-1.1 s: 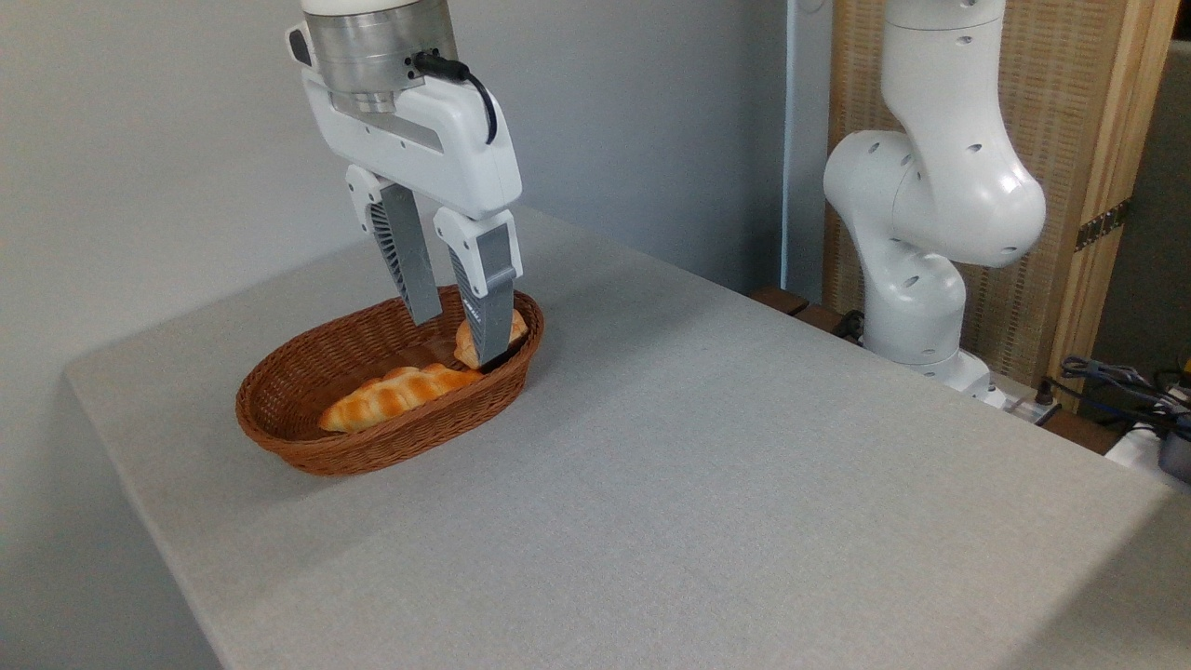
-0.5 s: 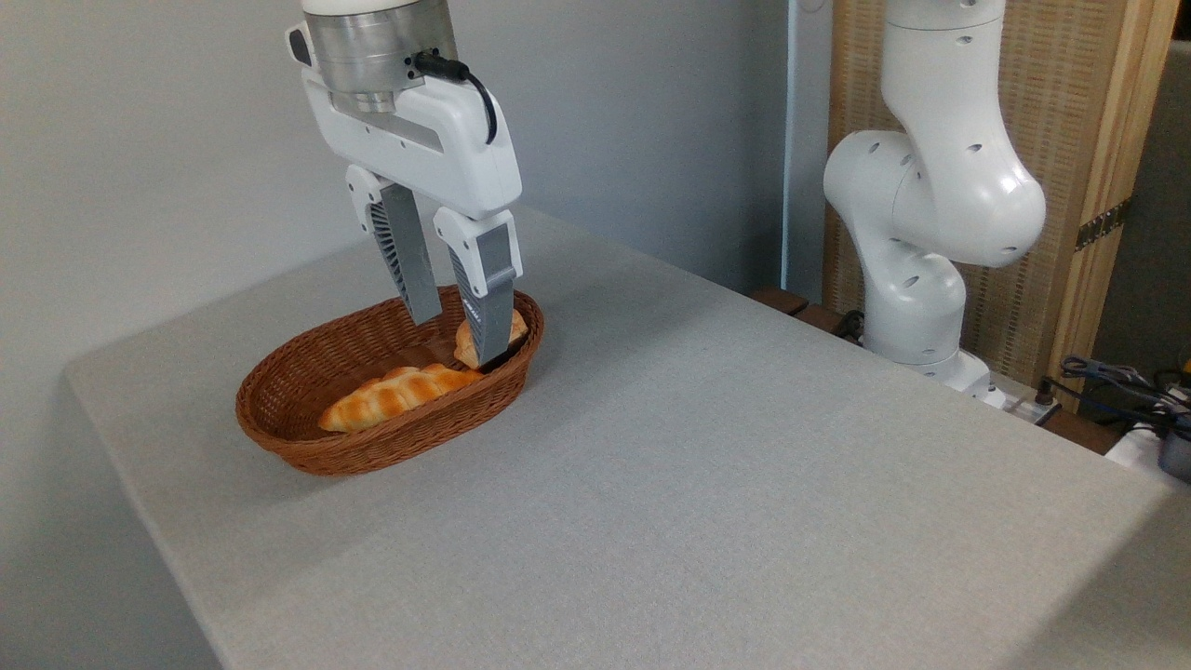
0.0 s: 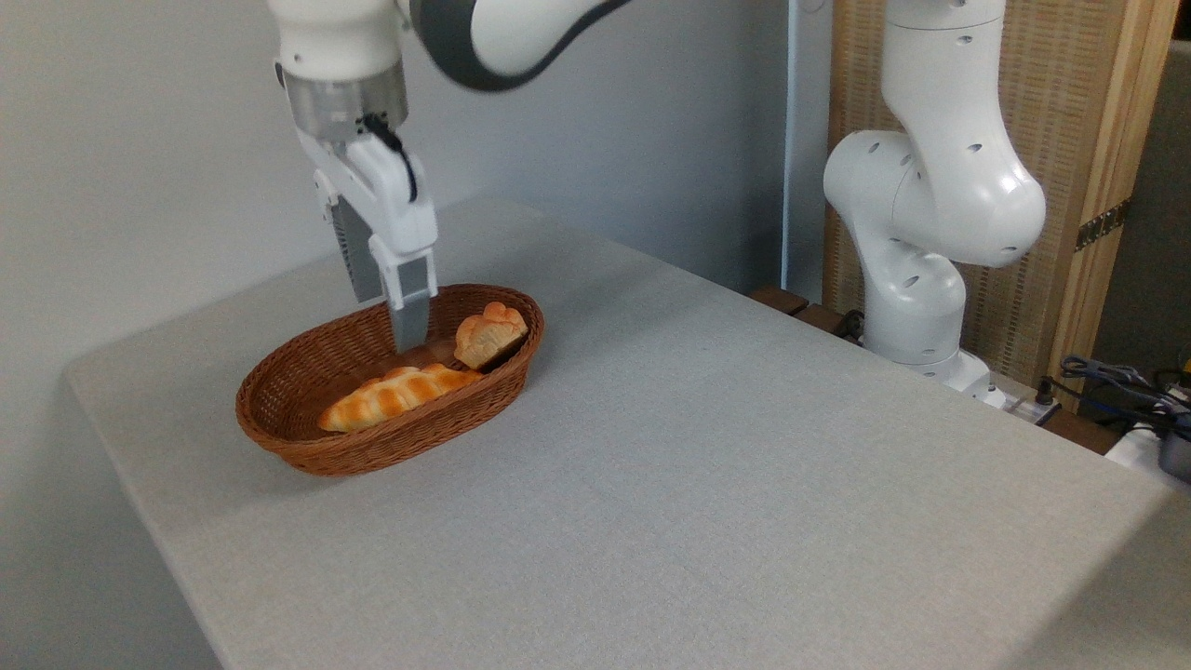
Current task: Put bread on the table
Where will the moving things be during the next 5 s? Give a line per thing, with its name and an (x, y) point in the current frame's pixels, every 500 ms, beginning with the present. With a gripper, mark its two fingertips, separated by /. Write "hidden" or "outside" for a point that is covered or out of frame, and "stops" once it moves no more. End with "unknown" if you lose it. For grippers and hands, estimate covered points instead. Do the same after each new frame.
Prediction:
long golden croissant bread: (400, 400) (400, 400) (398, 402) (397, 401) (387, 390) (381, 372) (399, 446) (402, 491) stops
robot gripper: (368, 298)/(409, 348) (367, 356)/(402, 402) (385, 381)/(408, 413) (386, 383)/(403, 410) (375, 367)/(390, 391) (361, 347)/(380, 370) (377, 419)/(393, 446) (362, 433)/(385, 471) (366, 379)/(409, 427) (443, 312)/(503, 356) (431, 311)/(491, 355)

